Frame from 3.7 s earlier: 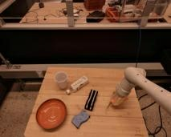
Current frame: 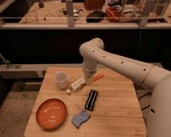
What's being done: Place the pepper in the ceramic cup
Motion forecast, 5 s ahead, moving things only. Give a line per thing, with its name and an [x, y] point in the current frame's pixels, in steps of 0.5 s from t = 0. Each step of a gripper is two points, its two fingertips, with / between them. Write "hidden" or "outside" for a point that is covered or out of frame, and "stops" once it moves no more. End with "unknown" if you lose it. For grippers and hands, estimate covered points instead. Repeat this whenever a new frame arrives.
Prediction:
orange chili pepper: [94, 80] [88, 78] [81, 75] [78, 74] [80, 73] [74, 70] [68, 67] [62, 64] [58, 65] [55, 66] [55, 72]
robot's right gripper: [86, 81]/[86, 80] [81, 79]/[80, 78] [74, 77]/[73, 77] [70, 77]/[69, 75] [73, 73]/[73, 72] [66, 69]/[66, 68] [59, 65]/[59, 64] [56, 61]/[56, 60] [53, 60]/[53, 58] [51, 63]/[50, 62] [50, 68]/[50, 67]

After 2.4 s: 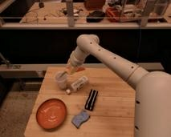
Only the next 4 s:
orange chili pepper: [75, 70] [69, 67] [63, 64] [59, 64] [56, 66] [55, 71] [57, 73] [58, 76] [59, 77]
robot's right gripper: [67, 70]/[67, 69] [60, 66]/[60, 65] [56, 62]/[56, 61] [54, 60]/[53, 59] [51, 62]/[51, 61] [50, 67]/[50, 66] [52, 71]/[52, 69] [54, 76]/[52, 67] [58, 81]/[55, 66]

